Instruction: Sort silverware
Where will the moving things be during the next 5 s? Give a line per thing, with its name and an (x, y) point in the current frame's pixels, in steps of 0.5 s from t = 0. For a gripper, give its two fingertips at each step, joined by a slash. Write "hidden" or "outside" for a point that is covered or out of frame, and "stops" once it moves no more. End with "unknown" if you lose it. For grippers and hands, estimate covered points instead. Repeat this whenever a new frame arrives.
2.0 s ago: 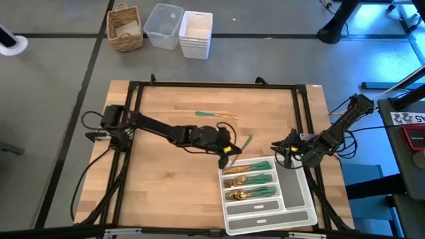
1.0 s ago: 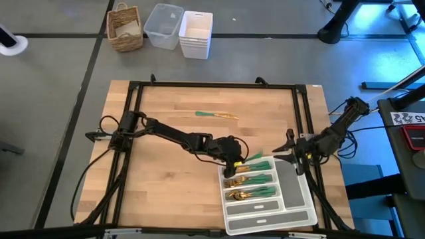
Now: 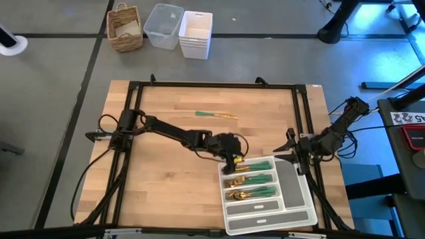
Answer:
green-handled gold knife: (216, 115) (216, 115) (216, 115) (216, 115) (216, 115) (216, 115) (216, 117) (216, 122) stops
robot's left gripper: (244, 156)/(244, 161) (245, 137)/(246, 141) (227, 116)/(228, 120) (213, 111)/(214, 115) (213, 112)/(214, 116) (214, 111)/(214, 115) (212, 116)/(212, 117) (211, 123)/(211, 123) (215, 130)/(215, 130) (218, 123)/(219, 126) (216, 122)/(216, 126)
robot's right gripper: (274, 157)/(273, 152) (267, 148)/(266, 143) (265, 143)/(264, 139) (267, 142)/(267, 138) (273, 139)/(272, 135) stops

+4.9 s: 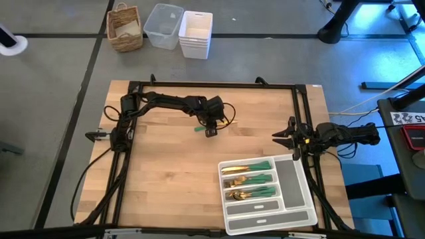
green-handled gold knife: (216, 125) (216, 125) (218, 132) (219, 138) (223, 142) (230, 147) (242, 161) (247, 158) (246, 161) (246, 164) (246, 165)
robot's left gripper: (216, 122)/(216, 126) (213, 123)/(213, 127) (211, 127)/(211, 128) (213, 138)/(213, 139) (217, 142)/(218, 143) (227, 146)/(227, 147) (238, 162)/(238, 163) (243, 160)/(243, 161) (241, 165)/(241, 167) (238, 161)/(238, 165) (202, 135)/(201, 141)

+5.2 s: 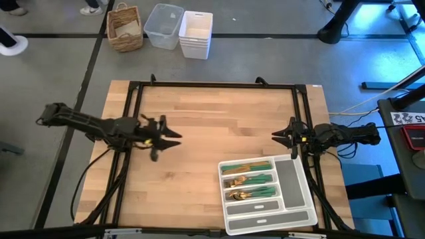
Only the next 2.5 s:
robot's left gripper: (184, 137)/(183, 143) (166, 134)/(165, 139) (167, 130)/(167, 136) stops

